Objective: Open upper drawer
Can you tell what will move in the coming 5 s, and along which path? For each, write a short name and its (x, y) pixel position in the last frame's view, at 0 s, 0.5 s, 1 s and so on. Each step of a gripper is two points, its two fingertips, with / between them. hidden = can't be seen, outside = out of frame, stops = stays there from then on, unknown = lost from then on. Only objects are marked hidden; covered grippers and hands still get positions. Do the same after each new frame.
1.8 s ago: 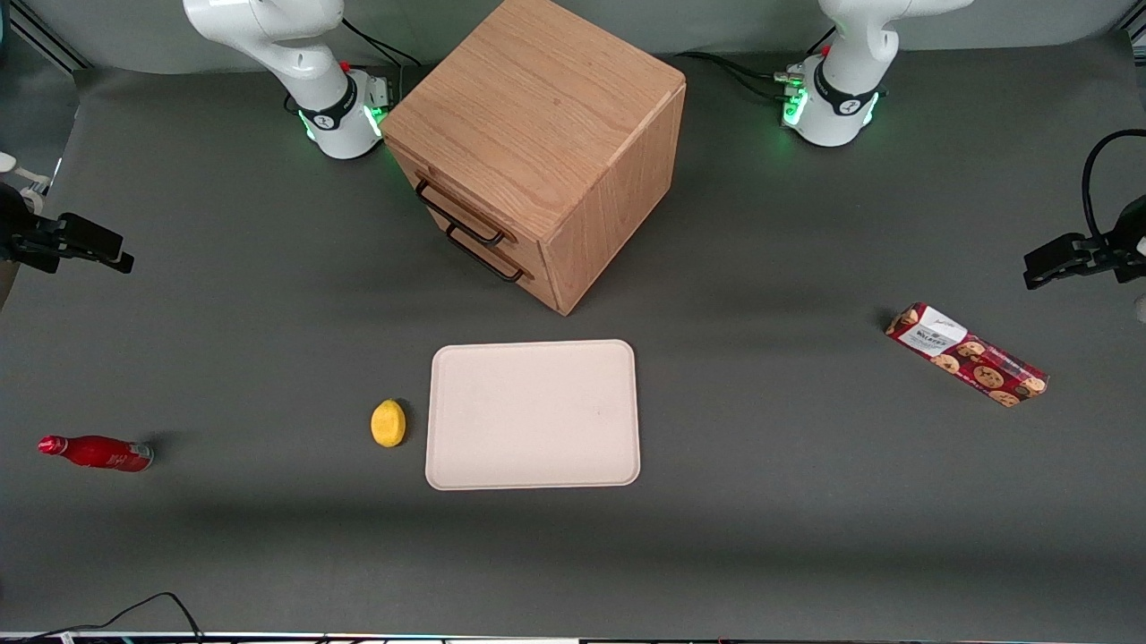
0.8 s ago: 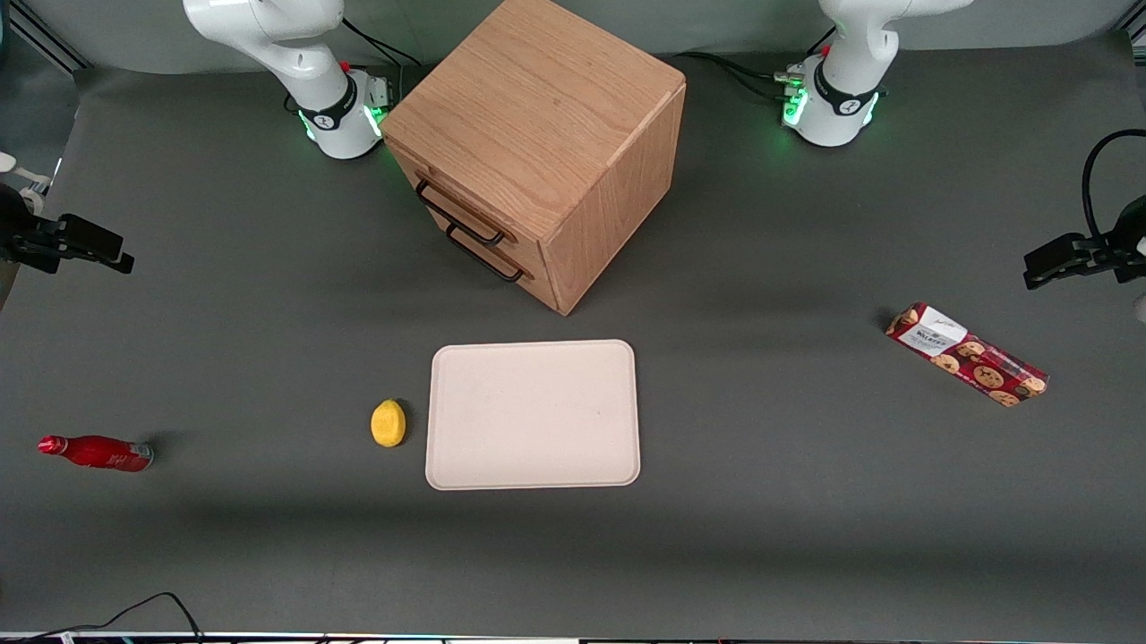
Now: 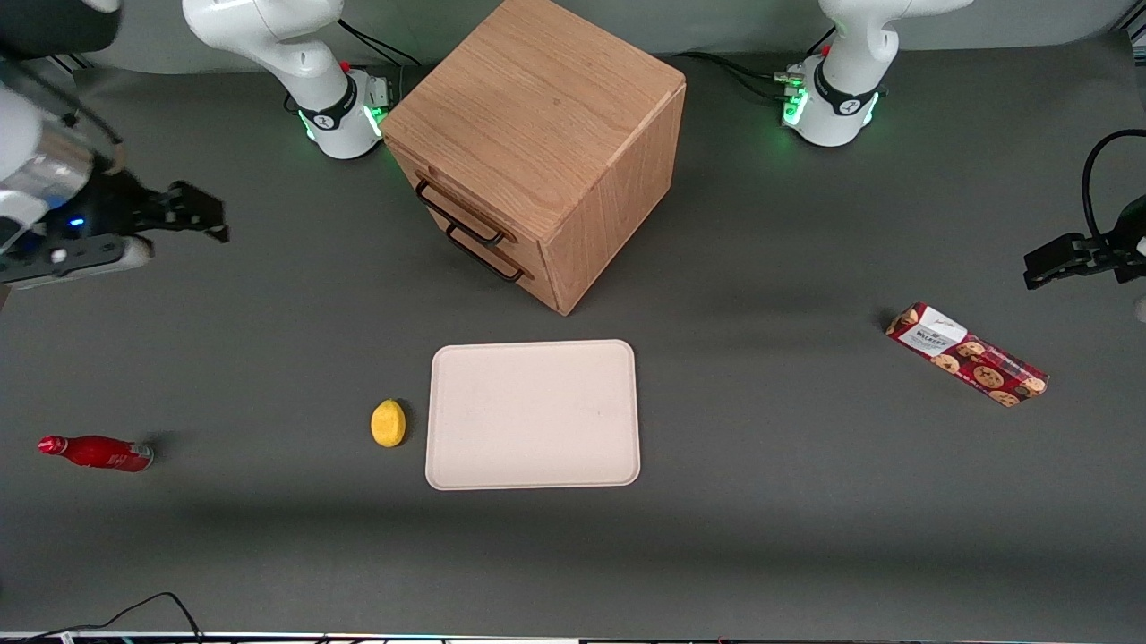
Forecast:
gripper: (155, 250)/(225, 236) (273, 216)/(339, 185) (351, 187)/(409, 147) (367, 197)/(421, 154) (375, 232)/(421, 188) (396, 246)/(437, 204) (409, 255)/(443, 209) (421, 248)/(453, 202) (425, 254)/(455, 209) (429, 255)/(459, 211) (428, 266)/(456, 221)

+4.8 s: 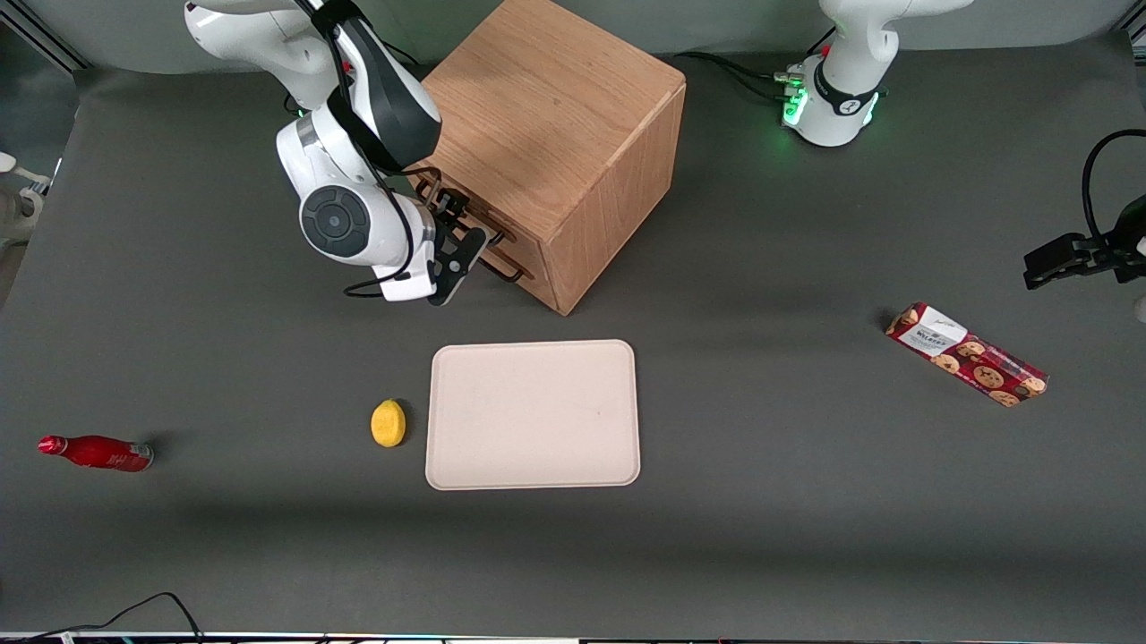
wooden upper drawer with black handle: (518, 157) (504, 173) (490, 189) (475, 205) (462, 219) (451, 231) (440, 243) (431, 252) (425, 259) stops
gripper: (430, 259)/(460, 215) (417, 276)/(446, 231) (396, 300)/(425, 255) (387, 321)/(415, 274) (365, 339)/(392, 291) (352, 353)/(379, 304) (345, 366)/(371, 316) (327, 380)/(355, 331) (325, 387)/(352, 337) (324, 388)/(351, 338) (289, 384)/(324, 334)

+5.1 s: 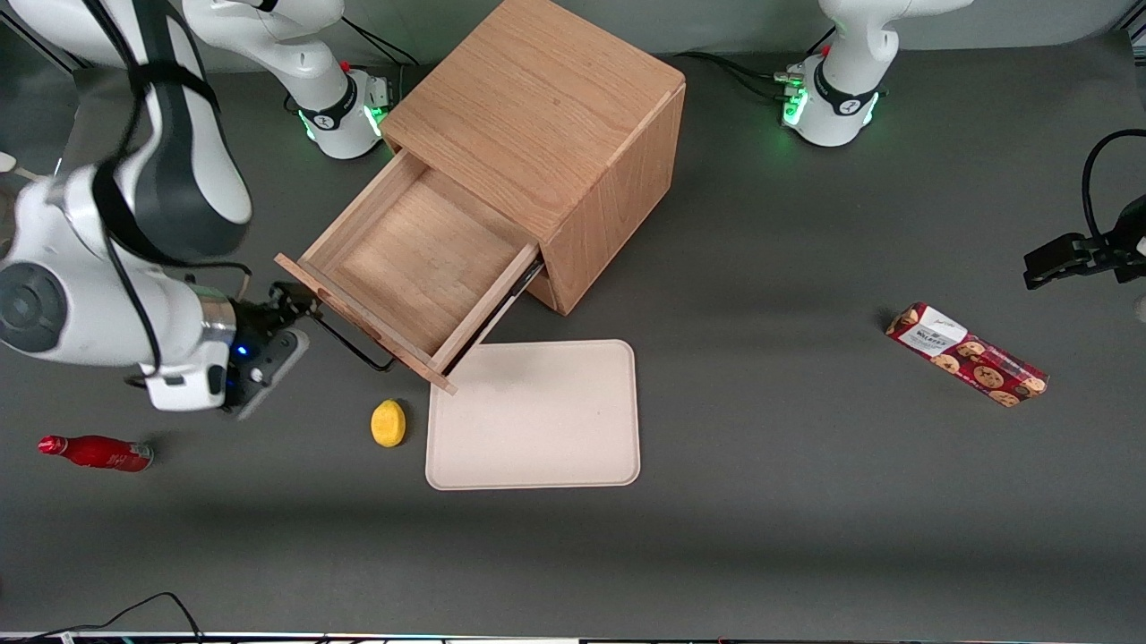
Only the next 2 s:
gripper: (277, 364)/(316, 317) (203, 282)/(266, 256) (90, 268)/(164, 244) (114, 235)/(187, 235) (120, 243)/(186, 245)

